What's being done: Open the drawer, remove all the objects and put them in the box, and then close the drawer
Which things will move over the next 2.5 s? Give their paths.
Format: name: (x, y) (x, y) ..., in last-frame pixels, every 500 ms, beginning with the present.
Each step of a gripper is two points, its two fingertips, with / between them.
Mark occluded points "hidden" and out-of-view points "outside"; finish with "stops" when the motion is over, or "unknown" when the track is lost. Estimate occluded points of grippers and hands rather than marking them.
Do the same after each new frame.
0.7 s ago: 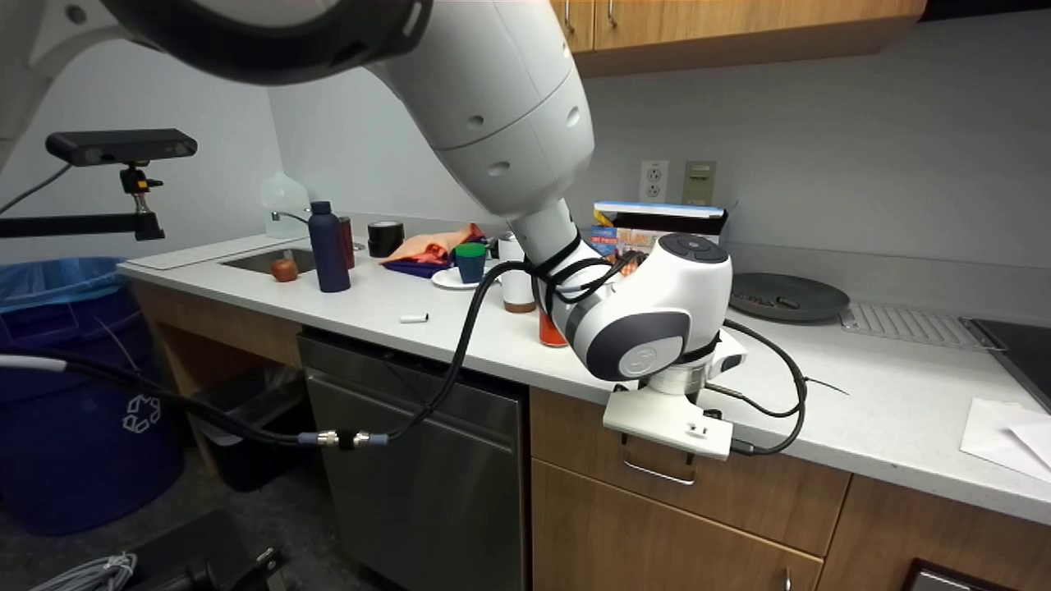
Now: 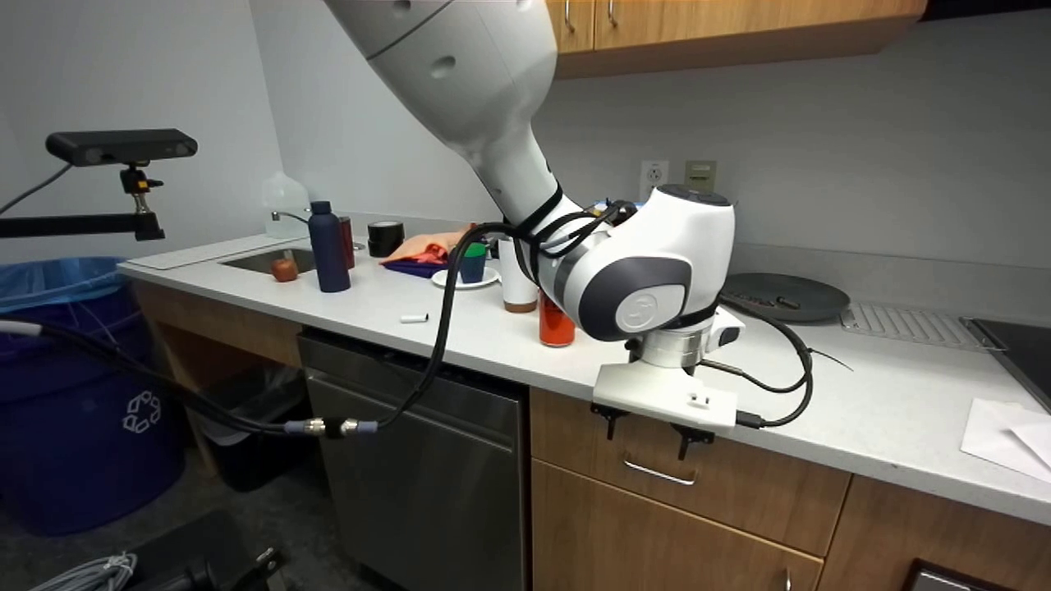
gripper: (679, 454)/(614, 437) (654, 446)/(587, 432) (648, 371)/(580, 374) (638, 323)/(572, 331) (613, 324)/(551, 329) (613, 323)/(551, 328)

